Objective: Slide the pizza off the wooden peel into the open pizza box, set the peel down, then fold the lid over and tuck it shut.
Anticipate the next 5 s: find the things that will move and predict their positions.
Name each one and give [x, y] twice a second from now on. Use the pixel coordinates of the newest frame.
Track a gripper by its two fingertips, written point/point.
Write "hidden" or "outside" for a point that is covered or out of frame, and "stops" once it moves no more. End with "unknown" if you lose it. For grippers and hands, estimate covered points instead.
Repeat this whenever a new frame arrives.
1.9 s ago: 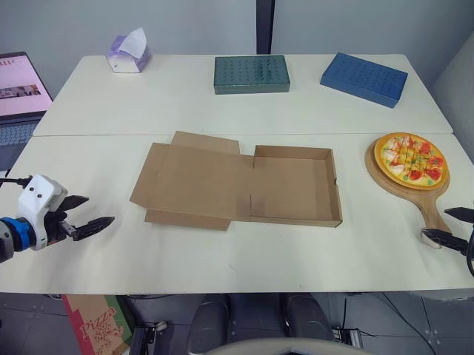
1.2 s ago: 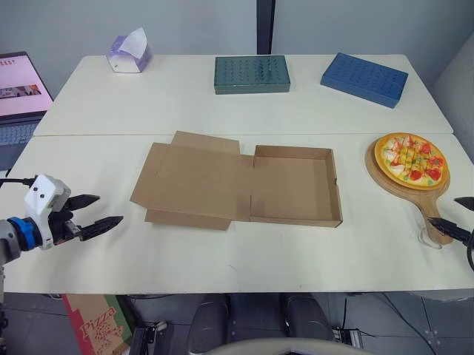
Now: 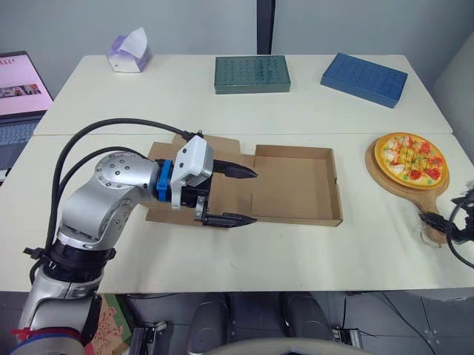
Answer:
pizza: [411, 160] [411, 160] [405, 154] [399, 142] [381, 112] [327, 136] [304, 165] [292, 183] [293, 187] stops
wooden pizza peel: [410, 180] [410, 180] [405, 174] [400, 162] [386, 132] [342, 145] [340, 140] [357, 123] [391, 112] [409, 147] [406, 178]
left gripper: [258, 175]/[257, 220] [269, 181]/[268, 228] [276, 175]/[276, 222] [253, 160]/[257, 202] [223, 147]/[230, 187] [215, 152]/[222, 191] [212, 154]/[220, 192] [213, 156]/[220, 193] [224, 153]/[231, 193] [255, 146]/[260, 189] [278, 145]/[284, 190]
right gripper: [450, 200]/[418, 214] [435, 197]/[411, 207] [424, 198]/[413, 202] [425, 186]/[414, 191] [425, 155]/[410, 166] [391, 156]/[380, 173] [390, 148]/[382, 165] [408, 135]/[399, 153] [440, 136]/[427, 150] [444, 181]/[429, 189] [432, 209]/[419, 213]

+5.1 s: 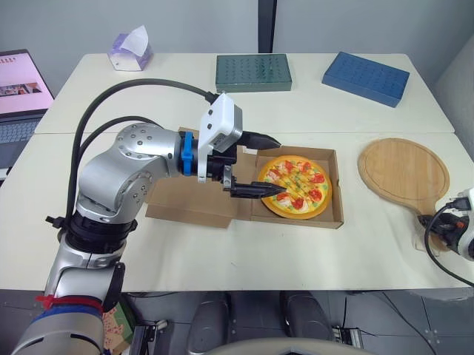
left gripper: [281, 145]/[287, 190] [280, 152]/[285, 197] [199, 158]/[224, 179] [173, 212]/[177, 225] [173, 199]/[173, 209] [168, 189]/[169, 200] [176, 185]/[176, 194] [172, 190]/[173, 199] [169, 196]/[170, 204] [169, 193]/[170, 200] [166, 200]/[168, 208]
right gripper: [430, 213]/[418, 217] [450, 222]/[427, 223] [379, 139]/[357, 175] [327, 143]/[321, 183] [318, 145]/[315, 186] [320, 147]/[318, 188] stops

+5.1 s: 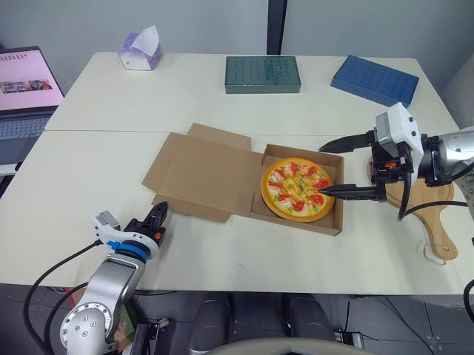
pizza: [298, 190] [298, 190] [298, 190] [298, 190] [293, 189] [288, 189] [274, 208] [260, 220] [258, 220] stops
cardboard pizza box: [244, 181] [243, 180] [242, 179] [241, 177] [236, 169] [231, 160] [238, 158] [251, 168] [254, 166] [257, 165] [258, 162]
left gripper: [165, 201]/[168, 209] [169, 198]/[171, 205] [172, 195]/[174, 201] [176, 192]/[176, 197] [173, 176]/[172, 181] [170, 160]/[168, 165] [174, 140]/[172, 143] [202, 126]/[199, 128] [208, 122]/[205, 124] [213, 119]/[210, 120] [217, 115]/[213, 116]
right gripper: [318, 150]/[317, 191] [315, 151]/[314, 192] [311, 152]/[311, 194] [307, 152]/[307, 195] [320, 158]/[318, 181] [333, 163]/[329, 167] [325, 186]/[323, 189] [313, 226]/[313, 231] [322, 166]/[308, 179] [326, 118]/[304, 135] [314, 122]/[307, 125]

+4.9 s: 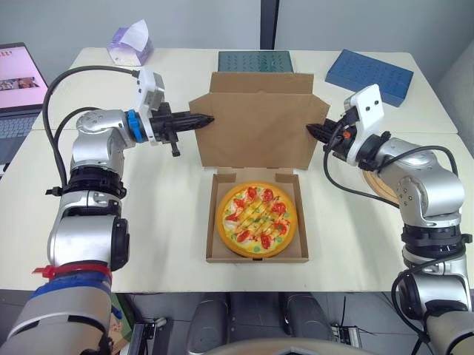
pizza: [256, 220] [257, 207] [260, 192] [261, 192] [262, 194] [260, 194] [258, 194] [258, 194] [258, 194] [261, 197] [260, 200]
cardboard pizza box: [257, 165] [262, 151] [267, 137] [269, 143] [270, 145] [263, 145] [260, 145] [259, 146] [261, 146] [263, 153] [263, 159]
left gripper: [215, 118]/[212, 119] [222, 104]/[219, 105] [227, 92]/[224, 93] [227, 96]/[224, 100] [227, 102]/[224, 105] [223, 111]/[210, 101] [220, 106]/[207, 93] [212, 102]/[207, 101] [215, 100]/[212, 102] [216, 114]/[213, 117] [216, 119]/[213, 122]
right gripper: [313, 124]/[306, 126] [318, 116]/[313, 118] [325, 106]/[321, 108] [324, 111]/[321, 112] [325, 113]/[321, 114] [318, 115]/[314, 116] [315, 116]/[311, 117] [315, 116]/[311, 117] [316, 116]/[313, 117] [315, 121]/[312, 121] [311, 127]/[308, 127]

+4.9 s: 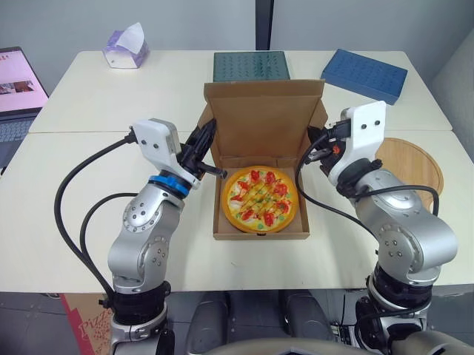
pizza: [260, 200] [260, 200] [260, 201] [260, 201] [258, 202] [257, 202] [256, 203] [255, 203] [250, 204] stops
wooden pizza peel: [403, 183] [403, 183] [402, 184] [401, 185] [399, 185] [398, 185] [396, 185] [395, 186] [393, 185] stops
cardboard pizza box: [263, 158] [264, 160] [264, 168] [262, 175] [261, 186] [259, 194] [257, 198] [255, 201] [249, 201] [244, 202] [250, 201]
left gripper: [216, 118]/[213, 121] [220, 120]/[217, 123] [220, 130]/[217, 133] [219, 140]/[216, 142] [217, 149]/[214, 151] [216, 160]/[212, 160] [214, 172]/[209, 170] [209, 184]/[202, 179] [188, 195]/[174, 182] [207, 150]/[200, 142] [226, 157]/[222, 152]
right gripper: [311, 126]/[307, 127] [313, 127]/[309, 129] [311, 133]/[307, 134] [308, 139]/[304, 140] [304, 150]/[300, 151] [302, 160]/[297, 162] [300, 169]/[296, 172] [298, 177]/[293, 179] [293, 176]/[288, 178] [291, 176]/[286, 179] [296, 174]/[270, 189]

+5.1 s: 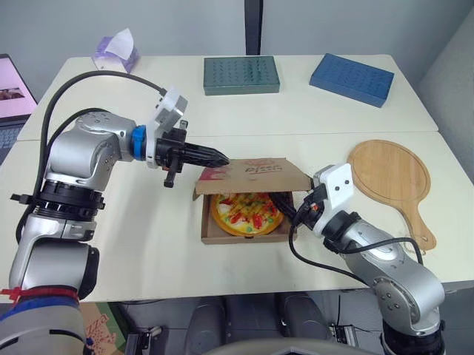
pizza: [248, 204] [255, 205] [257, 206] stops
cardboard pizza box: [251, 200] [262, 203] stops
left gripper: [230, 162]/[225, 158] [233, 166]/[230, 162] [237, 172]/[234, 168] [244, 189]/[241, 185] [244, 192]/[241, 187] [246, 192]/[243, 188] [248, 192]/[245, 187] [250, 193]/[247, 188] [250, 194]/[247, 190] stops
right gripper: [298, 174]/[267, 191] [312, 176]/[281, 207] [320, 177]/[298, 210] [347, 195]/[327, 226] [350, 174]/[331, 208] [333, 175]/[319, 214] [312, 183]/[303, 225] [330, 178]/[317, 212] [335, 187]/[323, 210] [324, 208]/[319, 221] [317, 221]/[317, 227]

